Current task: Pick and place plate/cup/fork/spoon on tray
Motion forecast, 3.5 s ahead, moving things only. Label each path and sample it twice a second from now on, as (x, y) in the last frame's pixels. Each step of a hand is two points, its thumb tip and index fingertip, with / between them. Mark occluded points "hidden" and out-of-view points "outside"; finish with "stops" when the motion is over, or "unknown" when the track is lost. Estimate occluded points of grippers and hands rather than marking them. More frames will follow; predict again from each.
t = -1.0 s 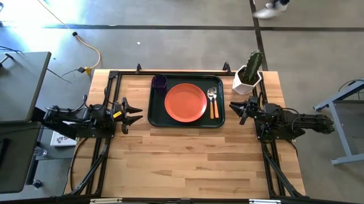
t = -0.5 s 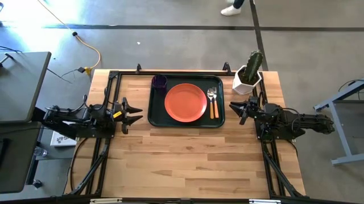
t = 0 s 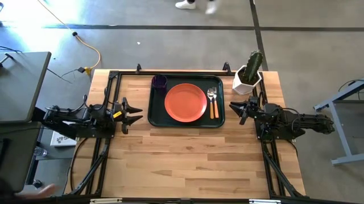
human hand: (53, 185)/(58, 186) (69, 175)/(73, 176) (73, 171)/(77, 172) outside outside outside outside (13, 165)/(22, 162)

